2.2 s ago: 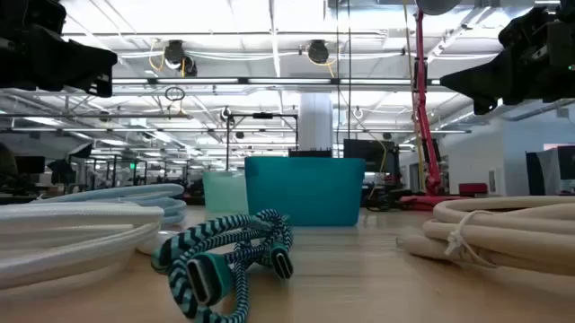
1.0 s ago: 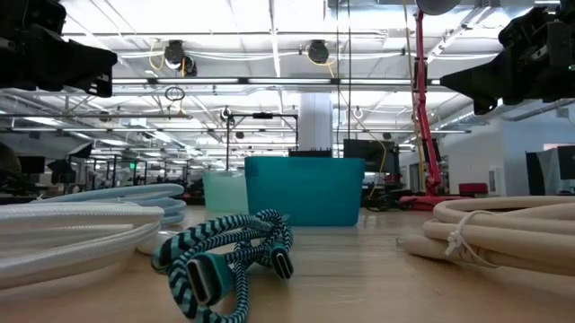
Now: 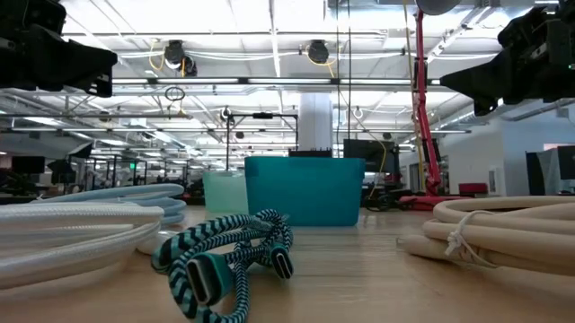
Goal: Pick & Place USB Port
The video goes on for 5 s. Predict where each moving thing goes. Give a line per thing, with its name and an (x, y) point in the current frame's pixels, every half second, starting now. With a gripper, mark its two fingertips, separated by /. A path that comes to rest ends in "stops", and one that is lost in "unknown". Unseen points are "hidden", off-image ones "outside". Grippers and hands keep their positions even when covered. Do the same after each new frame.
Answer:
robot's left gripper: (113, 58)/(110, 56) (113, 58)/(110, 56) (134, 16)/(132, 13) outside outside (133, 77)/(135, 76) (136, 127)/(138, 127) (127, 154)/(137, 156) (122, 152)/(132, 152) (112, 75)/(113, 46) (99, 39)/(103, 3)
robot's right gripper: (446, 99)/(446, 99) (445, 70)/(445, 70) (440, 88)/(440, 88) (443, 94)/(443, 94) (443, 94)/(443, 94) (443, 95)/(443, 96) (441, 108)/(441, 108) (434, 109)/(434, 110) (396, 3)/(392, 32) outside/(325, 33) outside/(267, 11)

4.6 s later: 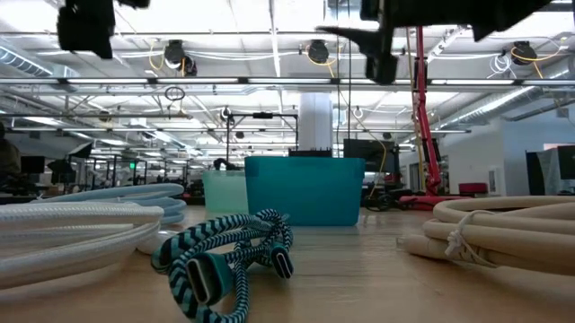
white braided cable: (68, 242) (68, 242) (68, 242) (68, 242) (68, 242) (67, 240) (77, 186) (152, 26) (258, 96) (274, 144) (261, 162)
robot's left gripper: (110, 59)/(112, 27) (93, 28)/outside outside outside (132, 160)/(71, 148) (112, 250)/(34, 272) (93, 175)/(85, 175) (185, 49)/(185, 46) (245, 117)/(247, 116) (258, 158)/(261, 157) (240, 167)/(243, 167)
robot's right gripper: outside/(313, 20) outside/(256, 4) outside/(266, 39) outside/(301, 44) (283, 7)/(310, 56) (361, 58)/(391, 103) (356, 52)/(387, 99) (334, 41)/(366, 91) (295, 20)/(316, 63) outside/(355, 25) outside/(362, 25)

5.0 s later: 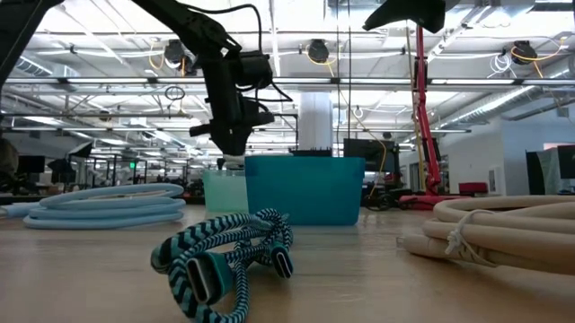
gray USB cable: hidden hidden hidden hidden hidden hidden hidden hidden hidden (365, 109) (301, 140)
robot's left gripper: (240, 167)/(243, 167) (236, 175)/(240, 174) (236, 169)/(248, 168) (227, 88)/(233, 82) (182, 33)/(186, 20) (149, 16)/(149, 2) outside outside outside outside outside
robot's right gripper: outside/(362, 25) outside/(362, 25) outside/(362, 23) outside/(365, 28) (430, 56)/(443, 78) outside outside outside outside (319, 91)/(320, 91) (303, 145)/(303, 145)

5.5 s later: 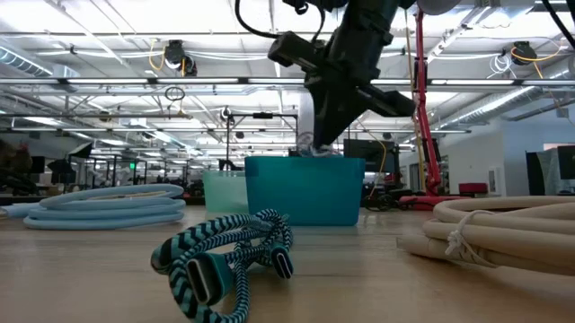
gray USB cable: (317, 150) (330, 156) (340, 161) (340, 161) (340, 161) (340, 161) (340, 162) (340, 163) hidden hidden hidden
teal plastic bin: (305, 191) (305, 191) (305, 191) (305, 191) (305, 191) (305, 191) (305, 191) (305, 191) (314, 191) (320, 191) (321, 191)
robot's right gripper: (317, 152)/(320, 153) (276, 128)/(292, 138) (293, 113)/(305, 122) (339, 94)/(339, 94) (380, 114)/(380, 114) (376, 137)/(376, 137) (367, 157)/(367, 157) (351, 156)/(351, 156) (345, 185)/(345, 185) (332, 184)/(332, 184) (319, 184)/(319, 184)

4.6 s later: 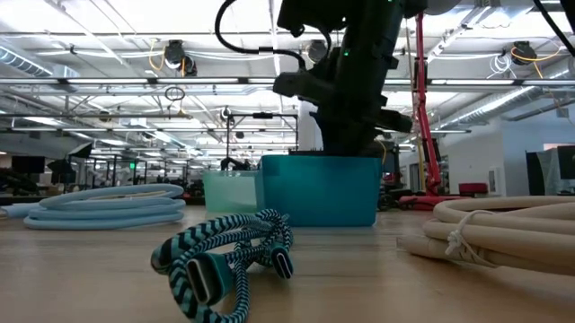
teal plastic bin: (321, 191) (321, 191) (321, 191) (321, 191) (321, 191) (323, 191) (310, 191) (306, 191) (306, 191) (304, 191) (296, 191)
robot's right gripper: (328, 184)/(328, 184) (318, 184)/(318, 184) (318, 179)/(318, 179) (323, 185)/(323, 185) (333, 202)/(333, 202) (333, 230)/(333, 230) (302, 207)/(302, 207) (285, 200)/(285, 200) (298, 200)/(298, 200) (291, 223)/(291, 223) (282, 211)/(282, 211)

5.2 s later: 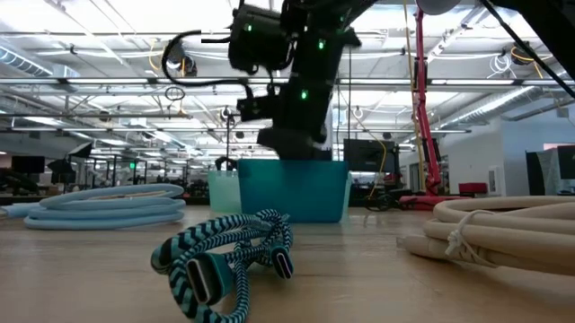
beige coiled cable: (135, 200) (135, 200) (135, 200) (135, 200) (135, 200) (135, 200) (135, 200) (134, 200) (142, 184) (208, 111) (259, 104)
robot's left gripper: outside (70, 8)/outside (134, 58)/(140, 56) (150, 80)/(159, 78) (146, 90)/(154, 90) (120, 149)/(128, 153) (120, 166)/(137, 173) (98, 191)/(115, 197) (93, 210)/(96, 211) (196, 120)/(198, 119) (252, 144)/(255, 143)
robot's right gripper: (286, 195)/(286, 195) (281, 42)/(281, 42) outside (389, 21)/(389, 22) (410, 56)/(412, 56) (412, 74)/(417, 74) (404, 79)/(410, 80) (400, 77)/(406, 79) (401, 77)/(407, 79) (401, 77)/(407, 79) (431, 48)/(434, 49)

